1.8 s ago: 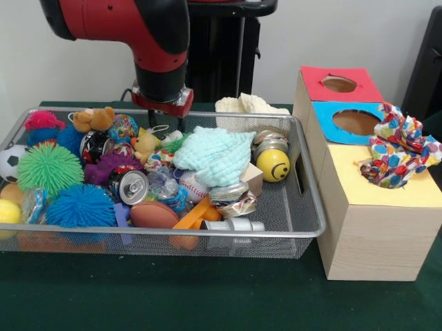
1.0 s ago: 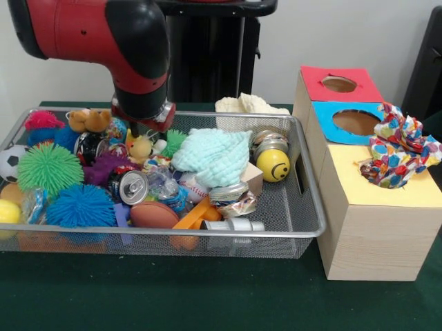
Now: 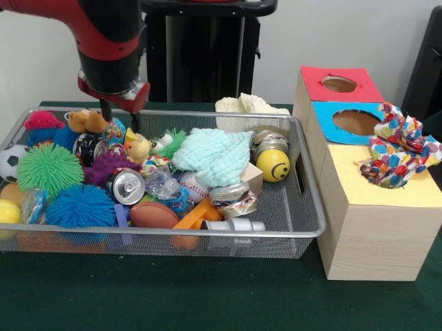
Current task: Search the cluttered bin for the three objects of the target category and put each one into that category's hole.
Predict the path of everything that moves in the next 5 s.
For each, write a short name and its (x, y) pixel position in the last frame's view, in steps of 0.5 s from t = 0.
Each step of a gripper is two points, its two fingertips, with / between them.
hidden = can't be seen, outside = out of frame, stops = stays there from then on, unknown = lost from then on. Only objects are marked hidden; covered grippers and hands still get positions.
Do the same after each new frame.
crumpled polka-dot paper: (157, 167) (157, 167) (157, 167) (157, 167) (157, 169) (155, 171) (153, 172) (153, 173) stops
green spiky ball with eyes: (172, 146) (172, 146) (173, 147) (173, 148) (172, 151) (169, 153) (166, 154) (169, 154) stops
yellow plush toy: (139, 149) (140, 149) (143, 149) (148, 151) (152, 155) (148, 159) (144, 162) (140, 164) (139, 165) (137, 168) (135, 170)
gripper: (128, 130)/(107, 121) (118, 126)/(98, 117) (144, 143)/(124, 136) (168, 148)/(147, 142) (177, 155)/(157, 149) (173, 159)/(152, 154) (166, 165)/(146, 158) (159, 168)/(138, 161) (158, 172)/(137, 166) (155, 177)/(134, 170) (152, 180)/(131, 172)

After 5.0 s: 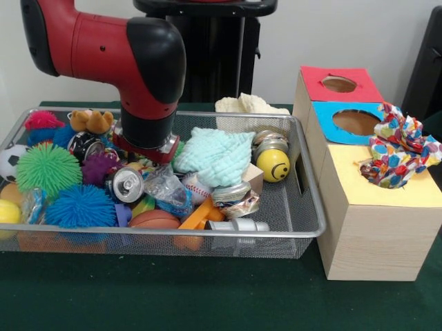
crumpled polka-dot paper: (151, 175) (151, 176) hidden hidden hidden hidden hidden hidden hidden hidden (181, 170)
mint green cloth: (214, 156) (214, 156) (215, 156) (218, 156) (225, 156) (240, 163) (243, 165) (243, 165) (243, 165) (244, 165) (251, 165)
green spiky ball with eyes: (169, 156) (169, 156) (167, 158) (166, 158) (171, 159) (175, 159) (175, 159) (175, 159) (176, 159) (181, 158) (188, 153)
yellow plush toy: (135, 170) (136, 169) (138, 169) (140, 168) (145, 166) (147, 164) (148, 164) (148, 164) (148, 163) (150, 162) (153, 160)
gripper: (152, 180)/(131, 172) (153, 180)/(132, 172) (155, 181)/(134, 174) (161, 178)/(140, 171) (179, 179)/(158, 174) (183, 183)/(162, 178) (184, 183)/(162, 178) (184, 183)/(162, 178) (183, 183)/(166, 179) (177, 182)/(176, 181) (187, 175)/(186, 175)

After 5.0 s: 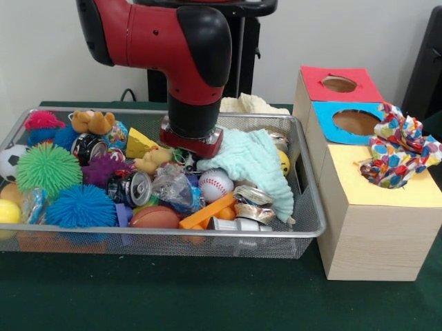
crumpled polka-dot paper: (181, 170) (195, 162) (200, 161) (203, 161) (203, 161) (201, 161) (197, 161) (194, 161) (188, 160) stops
mint green cloth: (251, 165) (264, 159) (278, 159) (284, 157) (287, 155) (294, 157) (294, 156) (282, 154) (275, 154) stops
green spiky ball with eyes: (188, 153) (211, 140) (229, 138) (238, 139) (238, 139) (234, 136) (226, 138) (220, 141) (212, 143) stops
yellow plush toy: (153, 160) (166, 158) (166, 158) (166, 158) (166, 158) (166, 158) (164, 156) (161, 153) (154, 150) stops
gripper: (195, 170)/(195, 170) (221, 152)/(220, 151) (240, 153)/(240, 153) (247, 156)/(246, 156) (256, 160)/(236, 153) (268, 153)/(248, 147) (260, 140)/(240, 133) (211, 132)/(192, 122) (183, 128)/(164, 118) (165, 131)/(147, 119) (151, 129)/(134, 117)

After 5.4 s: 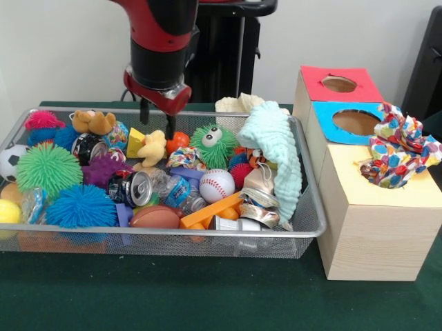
crumpled polka-dot paper: (186, 160) (186, 160) (186, 163) (187, 165) (190, 166) (195, 160) (204, 134) (212, 104) (233, 112) (266, 125) (295, 131)
mint green cloth: (275, 154) (275, 154) (275, 154) (275, 154) (275, 154) (275, 154) (275, 154) (275, 154) (275, 154) (279, 158) (285, 159)
gripper: (160, 134)/(142, 123) (195, 147)/(175, 137) (198, 163)/(180, 154) (194, 169)/(176, 160) (185, 163)/(185, 163) (189, 159)/(189, 159) (193, 121)/(193, 121) (198, 91)/(198, 91) (216, 99)/(216, 99) (253, 115)/(253, 115) (282, 119)/(282, 119)

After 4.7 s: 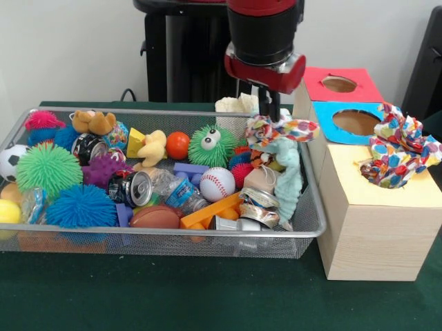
crumpled polka-dot paper: (281, 131) (305, 132) (375, 129) (421, 131) (408, 160) (389, 168) (400, 160) (396, 171) (390, 178) stops
gripper: (263, 118)/(263, 118) (299, 118)/(299, 118) (368, 114)/(368, 114) (428, 115)/(428, 115) (394, 148)/(394, 148) (371, 156)/(371, 156) (387, 145)/(387, 145) (378, 165)/(378, 165) (359, 195)/(359, 195) (358, 200)/(358, 200) (368, 203)/(357, 199)

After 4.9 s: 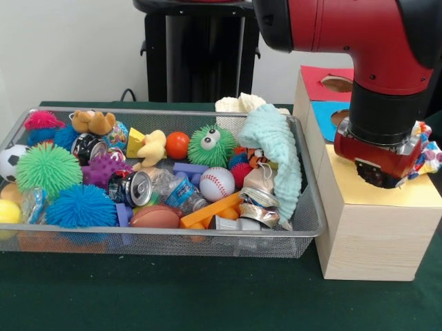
crumpled polka-dot paper: (391, 178) (393, 174) (395, 170) stops
gripper: (367, 203)/(357, 199) (370, 203)/(357, 198) (382, 177)/(363, 171) (394, 144)/(365, 135) (381, 142)/(352, 133) (339, 147)/(311, 137) (268, 152)/(243, 139) (218, 141)/(196, 128) (210, 126)/(190, 114) (219, 120)/(200, 109) (204, 147)/(185, 137)

